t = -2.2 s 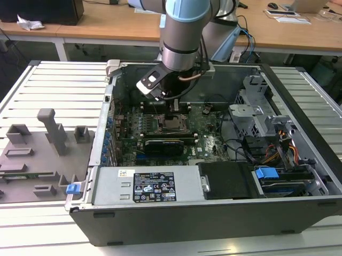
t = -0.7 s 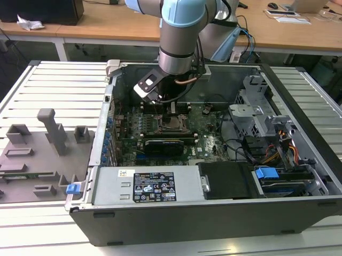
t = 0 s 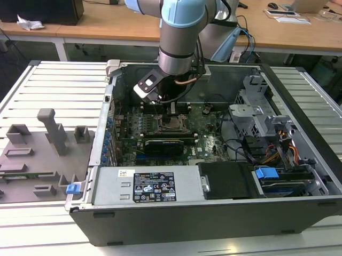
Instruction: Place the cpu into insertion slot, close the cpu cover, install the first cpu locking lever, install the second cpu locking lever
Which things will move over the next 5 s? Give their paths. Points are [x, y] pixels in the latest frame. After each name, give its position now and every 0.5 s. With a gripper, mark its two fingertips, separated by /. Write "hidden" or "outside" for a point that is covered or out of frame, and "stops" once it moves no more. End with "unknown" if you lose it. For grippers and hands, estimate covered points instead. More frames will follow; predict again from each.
gripper: [166, 122]/[166, 122] [167, 124]/[167, 123] [167, 125]/[167, 124] [167, 124]/[167, 124] [167, 123]/[167, 123] [169, 123]/[169, 123] [172, 123]/[172, 123] [173, 123]/[173, 123] [173, 123]/[173, 123] stops

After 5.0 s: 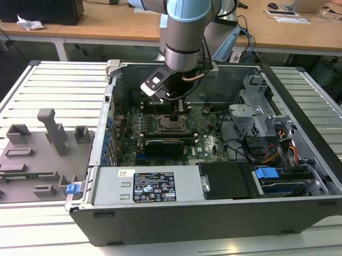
gripper: [174, 120]/[173, 120] [174, 112]/[174, 112] [175, 107]/[175, 107] stops

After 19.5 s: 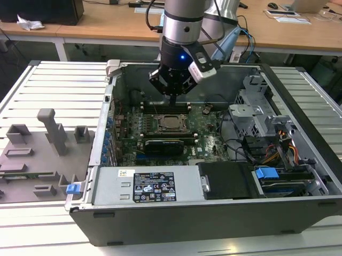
gripper: [171, 106]/[171, 106] [166, 106]/[166, 106] [163, 105]/[163, 105] [160, 105]/[160, 105] [157, 105]/[157, 105] [153, 105]/[153, 105] [151, 105]/[151, 105] [148, 107]/[147, 107] [147, 107]/[147, 107] [146, 107]/[145, 107] [144, 107]/[144, 107]

